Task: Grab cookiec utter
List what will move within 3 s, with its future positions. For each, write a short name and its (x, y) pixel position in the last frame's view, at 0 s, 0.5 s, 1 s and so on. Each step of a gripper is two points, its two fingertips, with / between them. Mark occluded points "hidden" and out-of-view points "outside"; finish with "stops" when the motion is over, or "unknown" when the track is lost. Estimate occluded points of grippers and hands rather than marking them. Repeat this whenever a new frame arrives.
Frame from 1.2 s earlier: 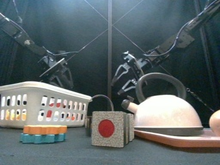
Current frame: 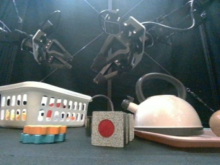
robot's right gripper: (98, 63)/(100, 77) (98, 81)/(101, 93) (100, 87)/(102, 97) (97, 79)/(99, 87) (98, 74)/(100, 85) (99, 76)/(101, 87) (101, 79)/(103, 91)

